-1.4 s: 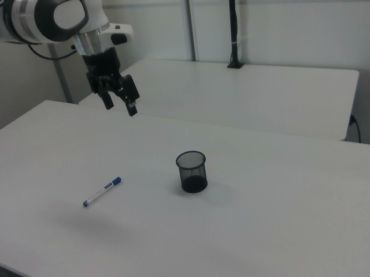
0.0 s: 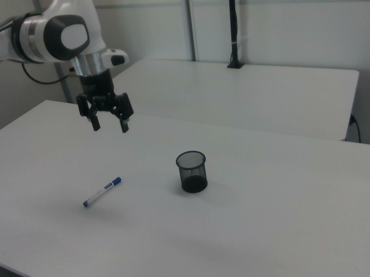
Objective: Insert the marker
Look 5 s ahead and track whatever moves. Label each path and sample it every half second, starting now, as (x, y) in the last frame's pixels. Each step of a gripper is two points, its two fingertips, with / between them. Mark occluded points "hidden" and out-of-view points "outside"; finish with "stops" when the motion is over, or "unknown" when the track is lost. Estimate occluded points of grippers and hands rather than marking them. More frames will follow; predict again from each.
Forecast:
blue and white marker: (102, 192) (102, 192) (102, 192) (102, 192) (105, 186) (112, 175) (143, 161) (174, 147) (198, 138) (199, 145) (194, 157)
gripper: (125, 131)/(99, 130) (115, 156)/(95, 152) (124, 172)/(108, 165) (124, 179)/(110, 172) (121, 186)/(112, 182) (128, 166)/(125, 164) (161, 122)/(156, 120) (203, 110)/(198, 107) (210, 121)/(205, 119) (212, 127)/(206, 124) (216, 124)/(201, 119)

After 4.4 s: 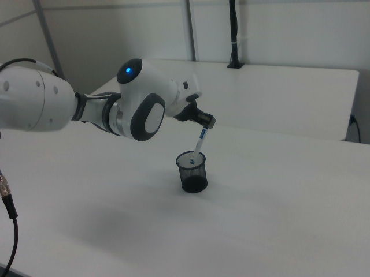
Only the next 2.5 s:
blue and white marker: (200, 143) (195, 155) (190, 166) stops
gripper: (212, 126)/(207, 124) (216, 126)/(202, 121) (209, 119)/(188, 110) (162, 116)/(143, 108) (144, 121)/(125, 113) unknown

